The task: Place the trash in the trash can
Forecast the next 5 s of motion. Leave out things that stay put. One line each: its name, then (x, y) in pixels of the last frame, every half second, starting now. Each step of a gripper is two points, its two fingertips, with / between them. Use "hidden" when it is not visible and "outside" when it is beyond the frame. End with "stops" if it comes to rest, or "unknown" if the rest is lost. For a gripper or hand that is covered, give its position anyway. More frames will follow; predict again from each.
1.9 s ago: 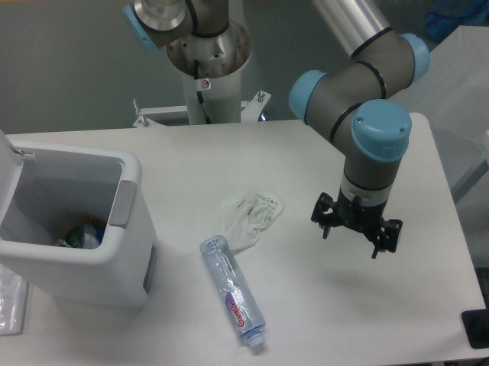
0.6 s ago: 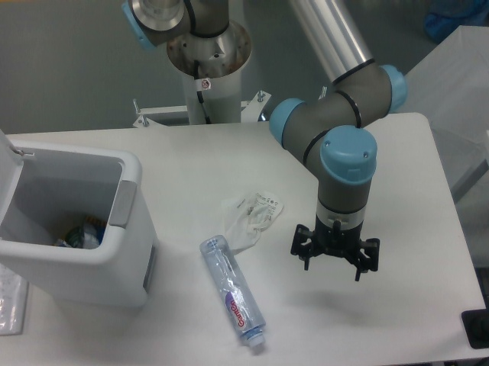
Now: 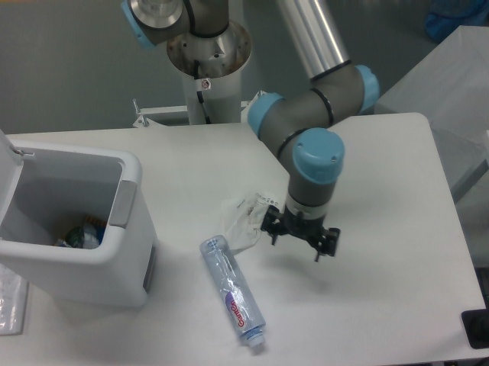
crumpled white plastic wrapper: (251, 220) (251, 220) (251, 220) (257, 223) (261, 234) (259, 249) (257, 264) (198, 254) (114, 225) (68, 209) (70, 221)
gripper: (320, 258)/(279, 242) (278, 240)/(242, 221) (259, 233)/(226, 214) (255, 228)/(240, 220) (253, 226)/(253, 226) (268, 237)/(268, 237) (267, 257)/(267, 257) (219, 251)/(219, 251) (111, 207)/(111, 207) (64, 193)/(64, 193) (119, 209)/(60, 173)

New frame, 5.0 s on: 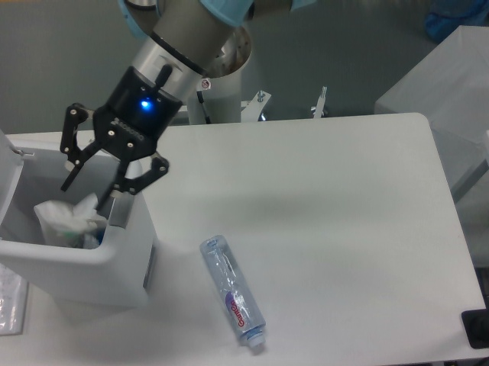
crumpled white plastic wrapper: (70, 221) (86, 225) stops
gripper: (119, 209)/(60, 173) (209, 209)/(150, 181) (296, 256)/(239, 243) (346, 291)/(296, 294) (320, 301)/(273, 307) (302, 310)/(257, 319) (290, 313)/(246, 324) (283, 315)/(242, 327) (270, 316)/(229, 328) (260, 314)/(229, 324) (257, 315)/(229, 323)

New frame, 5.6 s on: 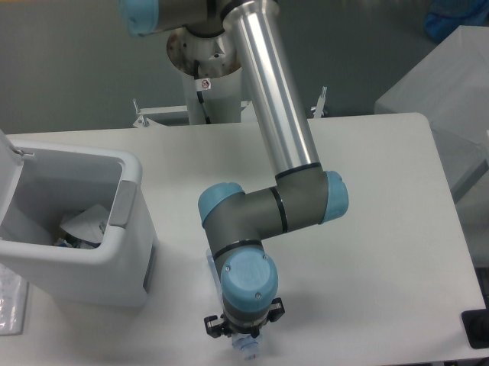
clear plastic water bottle: (231, 301) (238, 313) (219, 314) (173, 281) (119, 239) (80, 206) (64, 206) (58, 223) (67, 233) (80, 239) (86, 242)
gripper: (258, 324)/(230, 332) (267, 342)/(235, 350) (249, 341)/(210, 344) (200, 307)/(154, 300) (141, 255)/(90, 237) (97, 226)/(47, 205) (76, 226)/(29, 205) (77, 244)/(34, 224) (91, 251)/(37, 224) (158, 259)/(101, 236) (286, 274)/(226, 260)

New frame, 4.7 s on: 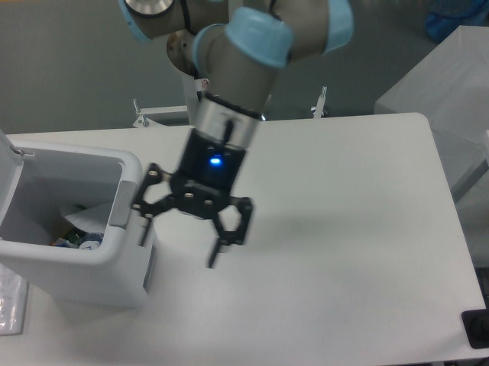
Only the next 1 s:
gripper: (209, 262)/(148, 242) (331, 283)/(274, 273) (391, 280)/(337, 274)

